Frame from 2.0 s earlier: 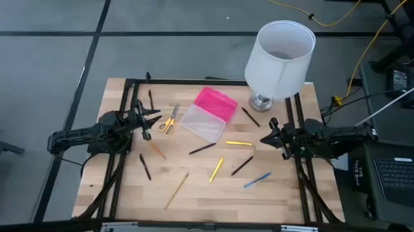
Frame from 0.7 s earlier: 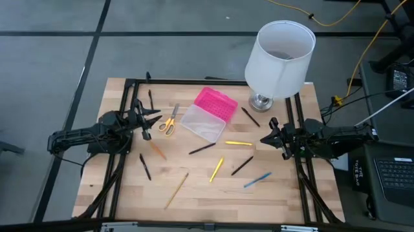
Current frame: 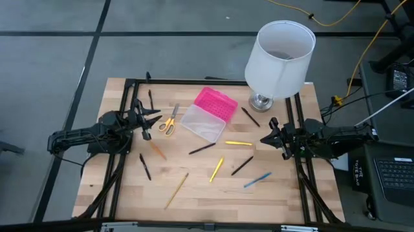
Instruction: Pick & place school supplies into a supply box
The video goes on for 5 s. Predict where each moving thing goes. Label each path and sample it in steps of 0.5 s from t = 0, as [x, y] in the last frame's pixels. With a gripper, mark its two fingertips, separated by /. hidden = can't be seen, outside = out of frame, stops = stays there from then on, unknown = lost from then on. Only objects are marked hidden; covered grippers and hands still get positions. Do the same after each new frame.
robot's left gripper: [161, 111]/[162, 116] [161, 111]/[162, 116] [161, 111]/[162, 116] [161, 111]/[162, 116] [161, 111]/[162, 116] [161, 111]/[162, 116] [161, 111]/[162, 115] [162, 115]/[163, 120] [164, 123]/[164, 123] [164, 119]/[164, 119] [169, 118]/[169, 118]
robot's right gripper: [261, 142]/[261, 141] [261, 142]/[261, 141] [261, 142]/[261, 141] [261, 142]/[261, 141] [261, 142]/[261, 141] [259, 131]/[259, 130] [258, 132]/[258, 131] [257, 130]/[257, 129] [257, 124]/[257, 124] [247, 125]/[247, 125] [243, 126]/[243, 125]

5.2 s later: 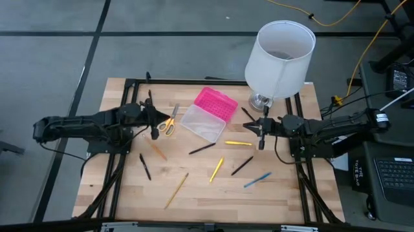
robot's left gripper: [170, 116]/[170, 117] [172, 111]/[172, 111] [171, 111]/[171, 111] [168, 114]/[170, 116] [166, 124]/[169, 127] [168, 123]/[170, 127] [163, 122]/[167, 126] [160, 123]/[166, 128] [161, 126]/[167, 132] stops

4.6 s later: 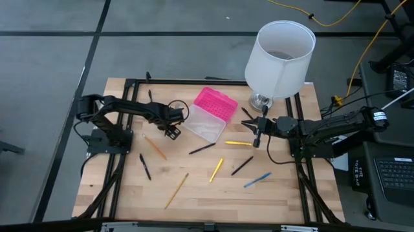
yellow-handled scissors: [170, 122] [170, 122] [170, 122] [171, 121] [171, 117] [174, 112] [178, 114] [181, 115] [186, 120] [195, 123] [199, 122]
robot's left gripper: [164, 125]/[170, 131] [164, 128]/[169, 133] [164, 127]/[169, 132] [166, 128]/[168, 130] [161, 122]/[162, 123] [165, 118]/[166, 120] [172, 118]/[172, 121] [177, 119]/[178, 122] [181, 125]/[181, 127] [190, 126]/[190, 128] [191, 123]/[191, 125]

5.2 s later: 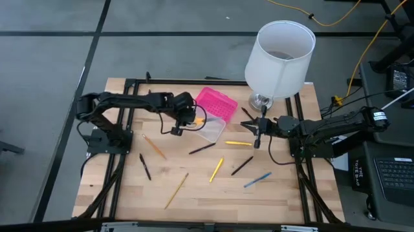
robot's left gripper: [191, 121]/[190, 123] [191, 119]/[190, 121] [190, 120]/[189, 122] [191, 119]/[190, 121] [191, 118]/[190, 121] [192, 118]/[191, 121] [194, 117]/[193, 121] [195, 117]/[194, 121] [189, 116]/[189, 117] [180, 118]/[180, 118] [178, 119]/[178, 119]

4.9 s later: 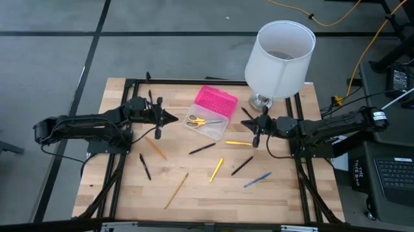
robot's right gripper: [241, 122]/[241, 122] [236, 122]/[236, 122] [246, 122]/[246, 122] [249, 119]/[249, 118] [253, 119]/[254, 119] [250, 119]/[252, 118] [249, 118]/[253, 115] [248, 118]/[252, 115] [247, 118]/[251, 116] [248, 118]/[249, 117] [247, 118]/[248, 118]

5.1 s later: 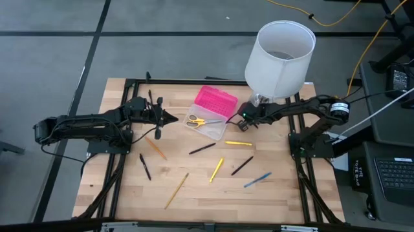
black pen: [248, 119] [245, 125] [238, 130] [229, 131] [226, 133] [220, 128] [214, 123] [209, 119] stops
robot's right gripper: [247, 119]/[248, 118] [244, 126]/[245, 126] [235, 132]/[236, 131] [227, 133]/[227, 132] [225, 134]/[225, 133] [214, 128]/[214, 127] [205, 121]/[206, 120] [208, 119]/[208, 118] [207, 120]/[208, 118] [202, 119]/[203, 117] [216, 121]/[216, 121]

